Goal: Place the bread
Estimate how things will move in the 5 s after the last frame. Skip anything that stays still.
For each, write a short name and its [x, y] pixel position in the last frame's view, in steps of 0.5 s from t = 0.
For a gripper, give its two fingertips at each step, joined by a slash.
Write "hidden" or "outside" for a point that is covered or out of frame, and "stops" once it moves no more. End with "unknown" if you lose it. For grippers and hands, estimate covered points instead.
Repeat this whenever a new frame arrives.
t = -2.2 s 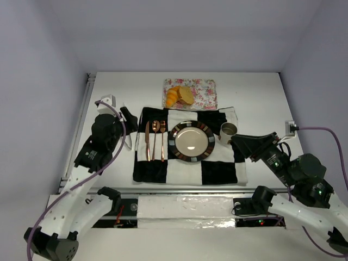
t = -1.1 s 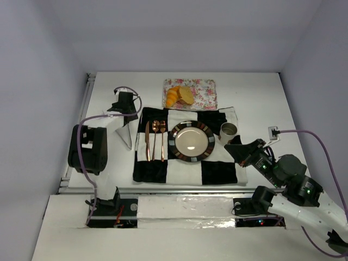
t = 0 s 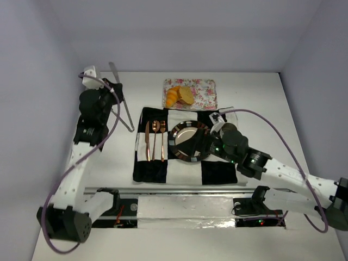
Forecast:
metal tongs: [115, 97] [137, 115] [153, 128] [157, 129] [163, 125] [174, 121] [191, 110] [189, 110] [190, 111] [198, 119] [201, 145]
bread slice: [185, 95] [185, 95] [185, 95] [185, 95] [185, 95] [185, 95] [185, 95] [185, 95] [186, 94] [190, 99] [190, 122]
robot's left gripper: [120, 84]/[122, 83] [148, 111]/[149, 111] [154, 117]/[154, 118] [156, 119]/[156, 119] [155, 118]/[154, 128] [142, 115]/[151, 121] [133, 124]/[146, 127] [132, 128]/[146, 132] stops
robot's right gripper: [176, 145]/[186, 144] [158, 141]/[163, 138] [146, 147]/[148, 144] [147, 148]/[146, 146] [152, 143]/[153, 141] [169, 138]/[173, 137] [187, 124]/[194, 124] [188, 123]/[195, 121] [192, 123]/[195, 122] [201, 122]/[205, 121] [203, 165]/[206, 164]

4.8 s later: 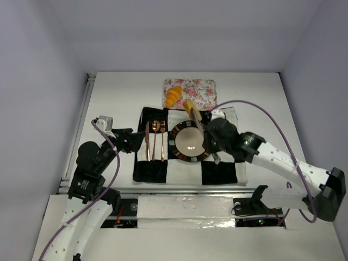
metal tongs: [204, 134] [198, 158] [190, 141] [184, 119] [178, 105] [180, 107] [180, 106] [186, 107] [205, 136] [210, 154] [219, 141]
bread slice: [192, 110] [188, 136] stops
croissant: [173, 96] [173, 96] [173, 96] [173, 96] [173, 96] [173, 96] [173, 96] [176, 94] [191, 118] [197, 136] [197, 138]
robot's right gripper: [204, 145]/[207, 144] [197, 172]/[204, 170] [186, 152]/[194, 151] [178, 117]/[186, 118] [174, 118]/[181, 119] [176, 118]/[185, 119] [176, 117]/[185, 118] [181, 119]/[185, 120] [202, 148]/[206, 148] [206, 167]/[213, 169] [213, 151]/[219, 152]

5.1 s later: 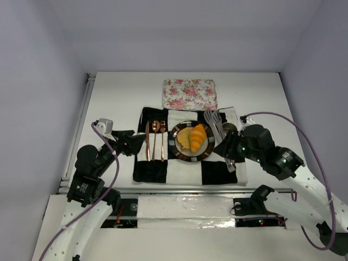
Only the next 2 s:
metal tongs: [221, 139] [253, 103] [255, 105] stops
robot's right gripper: [213, 149]/[219, 150] [241, 104]/[246, 107] [247, 116]/[254, 118] [243, 107]/[258, 113] [240, 102]/[240, 102]

